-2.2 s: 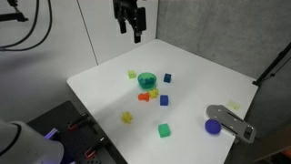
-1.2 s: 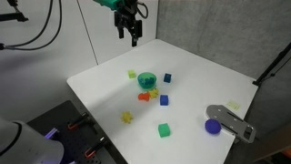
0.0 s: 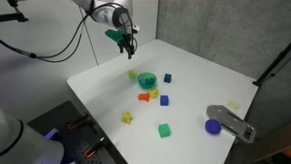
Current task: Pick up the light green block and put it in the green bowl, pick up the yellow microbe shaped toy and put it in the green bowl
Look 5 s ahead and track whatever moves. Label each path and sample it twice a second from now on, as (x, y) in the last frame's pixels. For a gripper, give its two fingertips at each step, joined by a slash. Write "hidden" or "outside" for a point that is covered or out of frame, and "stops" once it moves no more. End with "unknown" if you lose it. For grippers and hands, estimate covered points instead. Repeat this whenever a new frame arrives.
light green block: (132, 74) (132, 74) (132, 74) (132, 74) (132, 74) (132, 74) (132, 75) (132, 75) (133, 73) (136, 68) (140, 72)
gripper: (129, 59)/(122, 53) (129, 60)/(122, 54) (126, 68)/(120, 63) (127, 72)/(122, 65) (129, 73)/(124, 67) (132, 74)/(127, 69) (133, 75)/(129, 70) (133, 75)/(130, 71) (133, 74)/(130, 71) (137, 68)/(134, 65) (144, 67)/(141, 63)

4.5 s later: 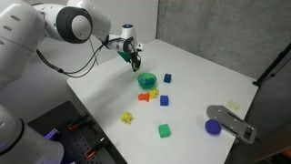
light green block: (136, 67) (140, 72) (144, 78) (147, 81) stops
yellow microbe toy: (127, 118) (127, 118) (127, 118) (127, 118) (127, 118) (127, 118) (127, 118) (126, 118) (126, 117) (128, 112) (133, 99)
gripper: (137, 68)/(134, 65) (145, 67)/(142, 63) (149, 74)/(145, 68) (146, 80)/(140, 73) (138, 88)/(132, 81) (134, 103)/(127, 95) (133, 112)/(126, 104) (129, 119)/(121, 110) (125, 120)/(120, 115) (124, 115)/(123, 114) (128, 102)/(127, 101)

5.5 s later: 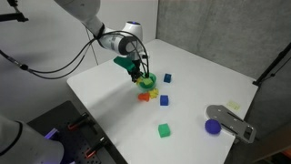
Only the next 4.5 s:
yellow microbe toy: (139, 81) (142, 78) (145, 75) (144, 76) stops
gripper: (135, 83)/(133, 82) (140, 71)/(139, 70) (142, 75)/(141, 75) (139, 80)/(138, 79) (137, 82)/(136, 81) (141, 80)/(135, 77) (144, 72)/(135, 67) (142, 70)/(132, 65) (139, 70)/(130, 63) (133, 61)/(123, 54)

